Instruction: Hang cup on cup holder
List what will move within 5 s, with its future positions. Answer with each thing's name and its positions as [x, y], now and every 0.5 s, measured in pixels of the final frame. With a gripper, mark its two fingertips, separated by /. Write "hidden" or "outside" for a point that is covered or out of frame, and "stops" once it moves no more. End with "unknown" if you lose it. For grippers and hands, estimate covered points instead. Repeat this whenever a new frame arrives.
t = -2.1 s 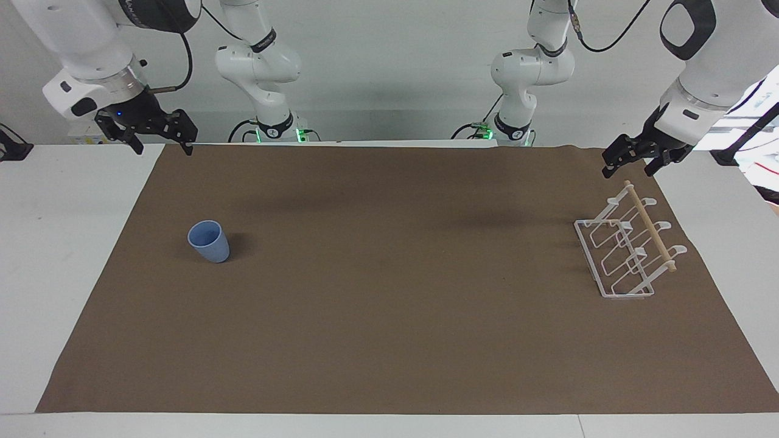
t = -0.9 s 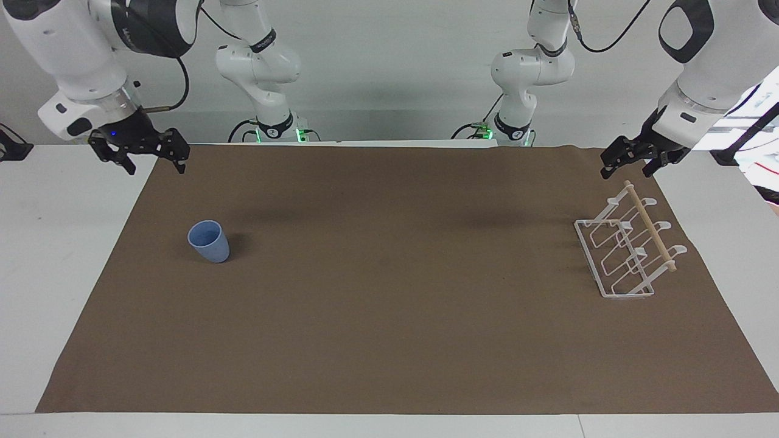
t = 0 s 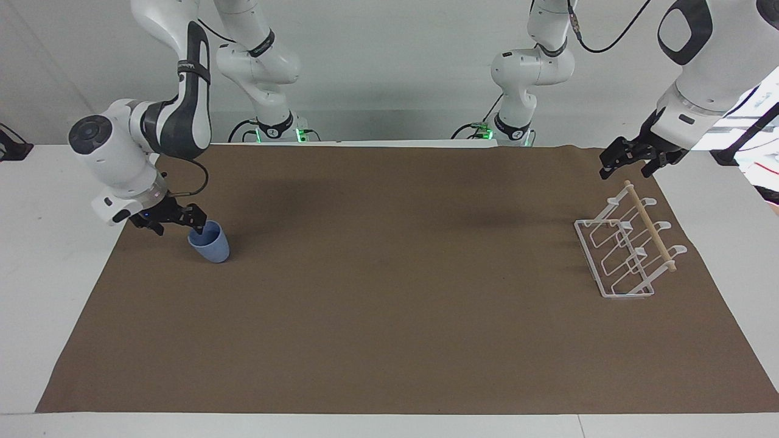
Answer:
blue cup: [209, 241] [209, 241] [209, 241] [209, 241] [215, 233] [261, 206] [362, 185] [421, 175] [444, 168] stops
robot's left gripper: [606, 175]/[645, 172] [606, 175]/[645, 172] [605, 175]/[644, 173] [606, 175]/[644, 172] [603, 175]/[641, 172] [595, 172]/[623, 162] [568, 175]/[575, 149] [512, 160]/[512, 128] [472, 163]/[467, 132] [453, 171]/[449, 140] [440, 184]/[435, 154]
robot's right gripper: [164, 232]/[200, 231] [172, 238]/[205, 237] [183, 240]/[201, 240] [192, 241]/[200, 240] [192, 237]/[194, 237] [246, 210]/[248, 209] [347, 193]/[349, 193] [408, 182]/[409, 181] [431, 172]/[432, 172] stops

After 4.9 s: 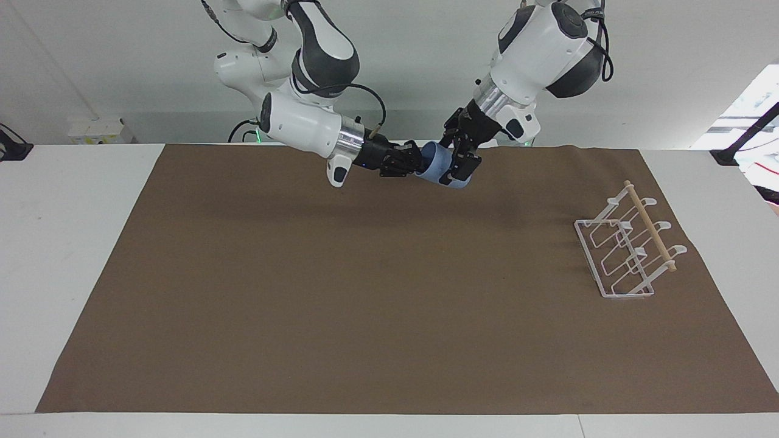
blue cup: [446, 167] [446, 167] [446, 167] [451, 169] [479, 177] [528, 191] [577, 210] [614, 225] [644, 237] [653, 243] [646, 248]
robot's left gripper: [443, 182]/[438, 152] [435, 185]/[432, 160] [434, 185]/[432, 160] [436, 186]/[434, 162] [471, 195]/[473, 172] [513, 210]/[522, 186] [572, 226]/[581, 197] [622, 248]/[623, 217] [653, 256]/[648, 225] [662, 261]/[655, 230] [660, 260]/[653, 229]
robot's right gripper: [429, 172]/[430, 172] [429, 172]/[430, 172] [426, 173]/[433, 169] [379, 191]/[401, 179] [280, 214]/[310, 208] [187, 190]/[226, 191] [148, 150]/[193, 153] stops

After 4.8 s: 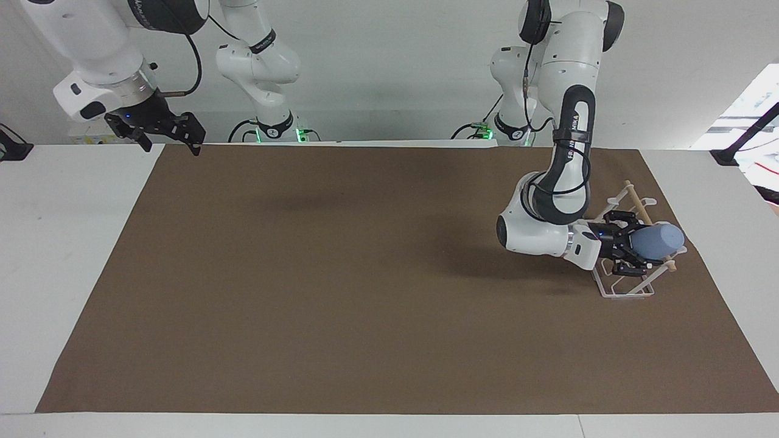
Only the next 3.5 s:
blue cup: [655, 242] [637, 254] [626, 262] stops
robot's left gripper: [663, 260]/[656, 230] [660, 260]/[653, 229] [667, 260]/[656, 224] [675, 247]/[662, 209] [670, 208]/[671, 168] [648, 193]/[668, 158] [620, 194]/[657, 180] [612, 174]/[653, 171]

